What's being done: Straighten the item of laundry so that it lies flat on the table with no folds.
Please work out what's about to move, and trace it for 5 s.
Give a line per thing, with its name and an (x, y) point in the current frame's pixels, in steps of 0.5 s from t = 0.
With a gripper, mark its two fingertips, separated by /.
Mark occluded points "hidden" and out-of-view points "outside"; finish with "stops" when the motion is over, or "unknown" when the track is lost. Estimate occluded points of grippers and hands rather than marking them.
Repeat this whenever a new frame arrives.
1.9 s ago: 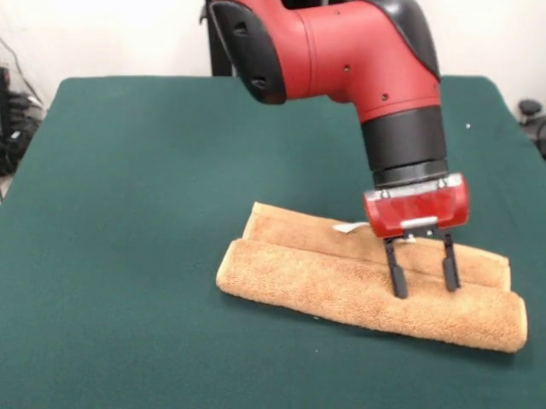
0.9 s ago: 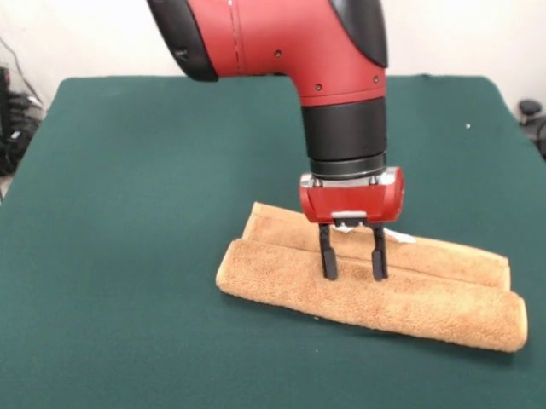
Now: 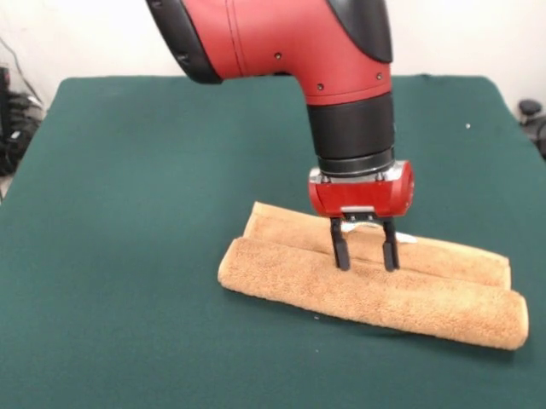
gripper: (389, 270)/(354, 268) (405, 245)/(371, 244) (428, 240)/(394, 239) (450, 259)/(415, 258) (450, 259)/(414, 259) (450, 259)/(414, 259) (445, 272)/(409, 272) (443, 277)/(409, 273) (438, 283)/(409, 273) (435, 285)/(410, 273) (434, 286)/(410, 273)

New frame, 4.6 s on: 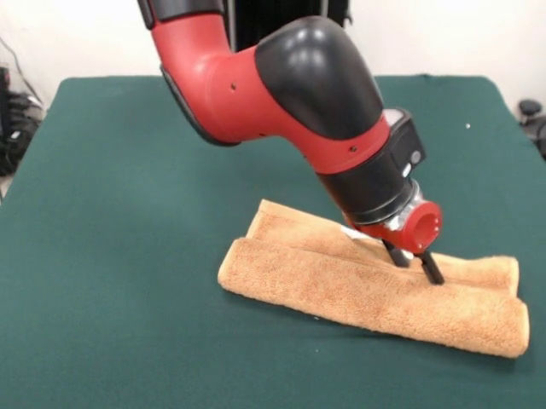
orange towel: (376, 282) (376, 282) (378, 279) (390, 262) (396, 253) stops
gripper: (435, 285)/(410, 273) (435, 286)/(410, 273) (445, 271)/(422, 257) (458, 244)/(436, 229) (472, 214)/(451, 200) (481, 208)/(460, 195) (490, 203)/(464, 193) (488, 195)/(458, 187) (457, 210)/(428, 202) (440, 223)/(412, 215) (434, 232)/(406, 224)

